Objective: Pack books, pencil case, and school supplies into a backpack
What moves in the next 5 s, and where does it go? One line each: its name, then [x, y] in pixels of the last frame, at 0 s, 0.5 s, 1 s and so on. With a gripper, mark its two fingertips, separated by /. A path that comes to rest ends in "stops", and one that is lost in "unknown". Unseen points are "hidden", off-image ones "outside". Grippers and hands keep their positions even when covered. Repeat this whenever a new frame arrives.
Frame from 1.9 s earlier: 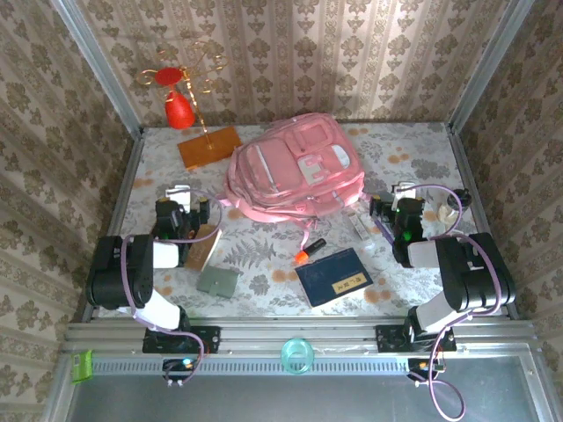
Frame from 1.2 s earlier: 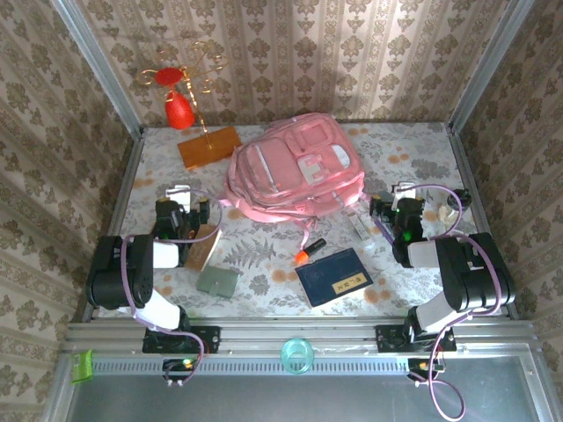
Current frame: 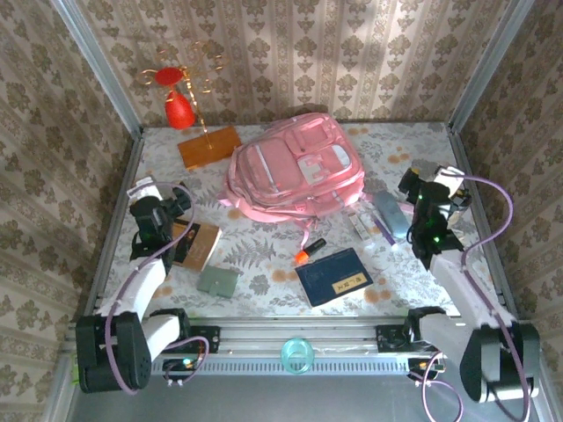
left gripper: [150, 180]/[183, 183] [239, 178]/[243, 186] [246, 182]/[248, 190] [252, 186]/[254, 194] [252, 183]/[254, 190] [276, 204]/[276, 213] [295, 216]/[293, 225] [298, 209]/[296, 217] [302, 202]/[300, 209] [299, 203]/[297, 210] [291, 207]/[289, 215]
right gripper: [412, 169]/[443, 170] [352, 178]/[357, 167] [349, 186]/[353, 175] [345, 194]/[349, 183] [348, 194]/[352, 185] [344, 186]/[347, 178] [340, 181]/[343, 174] [340, 179]/[343, 173] [340, 178]/[343, 172] [338, 179]/[340, 173] [337, 183]/[340, 176]

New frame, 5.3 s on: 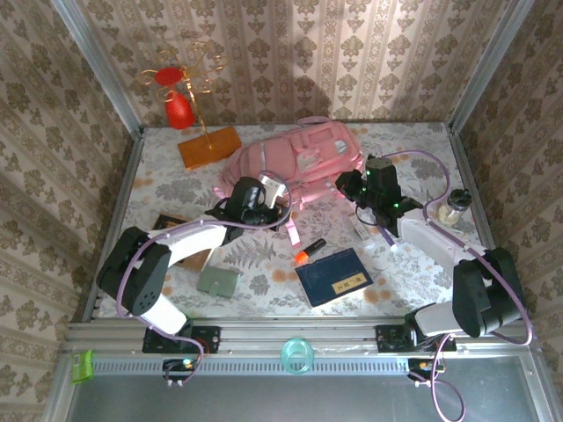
pink backpack: [292, 164] [292, 166] [287, 168] [286, 167] [287, 165] [299, 167] [307, 170] [306, 171] [304, 171] [300, 177] [304, 178]
left gripper: [287, 209]/[284, 217] [283, 214]/[280, 222] [286, 222]/[282, 232] [293, 221]/[289, 231] [296, 220]/[292, 229] [288, 219]/[284, 227] [291, 217]/[287, 225] [298, 218]/[294, 227] [298, 221]/[294, 230] [288, 222]/[284, 230] [307, 226]/[304, 234]
right gripper: [336, 185]/[340, 178] [339, 185]/[343, 178] [342, 181]/[346, 172] [333, 199]/[325, 182] [323, 209]/[312, 195] [336, 198]/[330, 188] [347, 198]/[336, 183] [336, 208]/[325, 194] [328, 214]/[320, 205] [354, 202]/[343, 189] [347, 220]/[332, 204]

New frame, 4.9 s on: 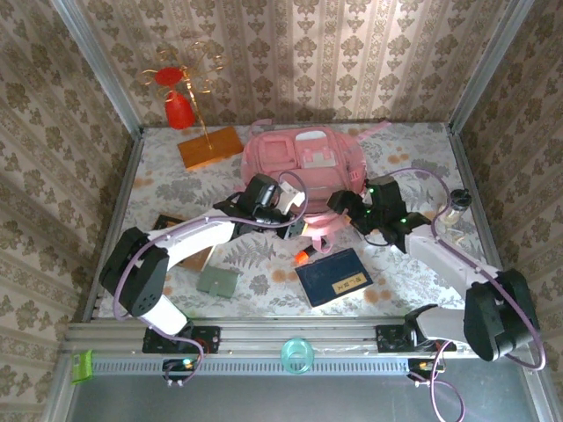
left gripper: [307, 225]/[304, 233] [307, 229]/[304, 237] [306, 227]/[303, 235] [306, 225]/[302, 233] [305, 223]/[302, 231] [294, 219]/[291, 227] [275, 214]/[273, 222] [268, 214]/[266, 221] [263, 213]/[262, 220] [260, 207]/[259, 216] [299, 207]/[295, 217]
right gripper: [347, 220]/[330, 203] [347, 219]/[339, 210] [350, 222]/[343, 213] [354, 226]/[345, 215] [354, 227]/[346, 217] [355, 220]/[351, 213] [363, 213]/[359, 206] [361, 213]/[357, 206] [360, 212]/[356, 205] [360, 213]/[356, 205] [354, 214]/[351, 206]

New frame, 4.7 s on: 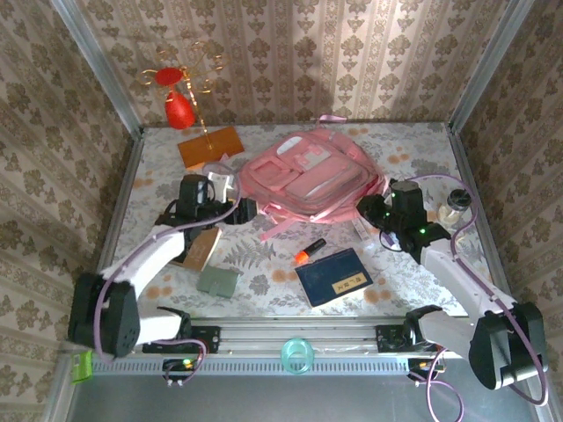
pink backpack: [311, 176] [305, 175] [302, 175] [299, 175] [295, 175] stops
dark blue book: [333, 277] [333, 277] [333, 277] [333, 277] [333, 277] [333, 277] [326, 270] [326, 268] [325, 267] [329, 264] [347, 254]
left gripper: [259, 203]/[258, 214] [326, 209]/[320, 220] [316, 198]/[311, 207] [307, 187]/[303, 193] [305, 210]/[301, 219] [309, 258]/[304, 270] [315, 268]/[309, 280] [321, 271]/[316, 283] [327, 273]/[321, 286] [327, 272]/[322, 283] [327, 264]/[323, 276]
right gripper: [361, 214]/[357, 206] [350, 214]/[347, 206] [348, 224]/[347, 214] [345, 235]/[347, 223] [341, 258]/[342, 246] [336, 290]/[334, 280] [339, 273]/[333, 263] [340, 274]/[336, 265] [341, 275]/[339, 266] [345, 271]/[345, 262] [356, 266]/[357, 255]

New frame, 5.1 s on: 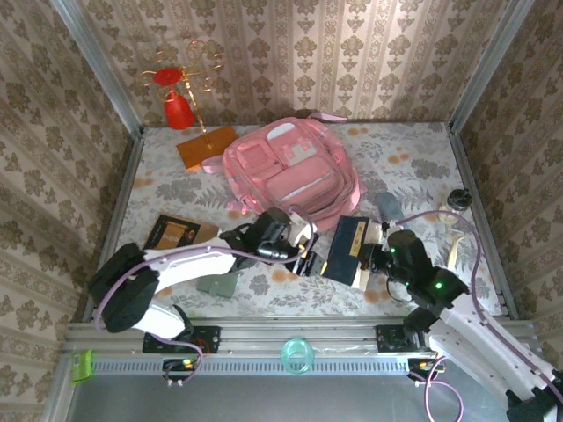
dark blue book: [351, 252] [326, 215] [309, 201] [304, 200] [301, 193] [347, 187] [377, 184] [380, 188] [376, 203] [331, 215] [312, 188]
left gripper: [327, 262]/[323, 274] [315, 208]/[313, 214] [309, 191]/[307, 196] [302, 189]/[300, 194] [297, 182]/[296, 188] [316, 202]/[310, 210] [324, 214]/[316, 224] [317, 213]/[311, 221] [308, 197]/[304, 204] [299, 171]/[296, 178] [300, 167]/[296, 173]
right gripper: [358, 265]/[359, 254] [342, 221]/[340, 215] [331, 206]/[329, 200] [322, 205]/[320, 200] [308, 207]/[306, 202] [350, 199]/[348, 195] [378, 195]/[377, 191] [383, 199]/[381, 194] [379, 213]/[377, 208] [336, 222]/[334, 217] [319, 195]/[317, 190]

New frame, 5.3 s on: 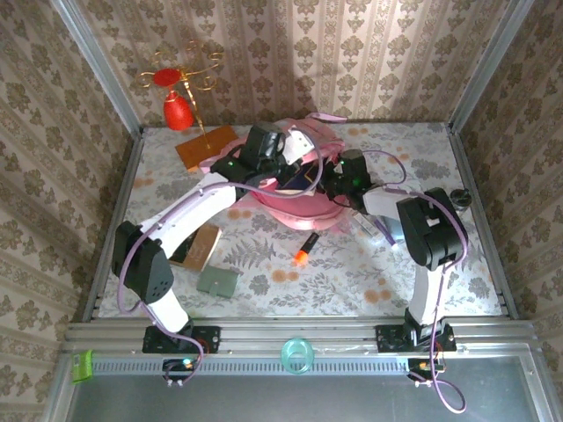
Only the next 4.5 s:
brown and black book: [182, 242] [182, 242] [182, 242] [182, 242] [182, 242] [182, 242] [185, 240] [199, 233] [213, 226] [224, 221]
left gripper: [300, 164]/[296, 171] [299, 158]/[296, 165] [306, 175]/[301, 184] [313, 192]/[306, 202] [297, 207]/[290, 219] [204, 221]/[199, 237] [189, 239]/[182, 255] [199, 231]/[195, 244] [209, 223]/[209, 233] [216, 217]/[219, 226]
right gripper: [309, 178]/[306, 173] [296, 170]/[294, 163] [319, 180]/[321, 170] [343, 190]/[347, 178] [344, 206]/[348, 192] [266, 237]/[263, 223] [254, 235]/[250, 221] [244, 231]/[241, 220] [235, 228]/[231, 218] [227, 225]/[223, 217]

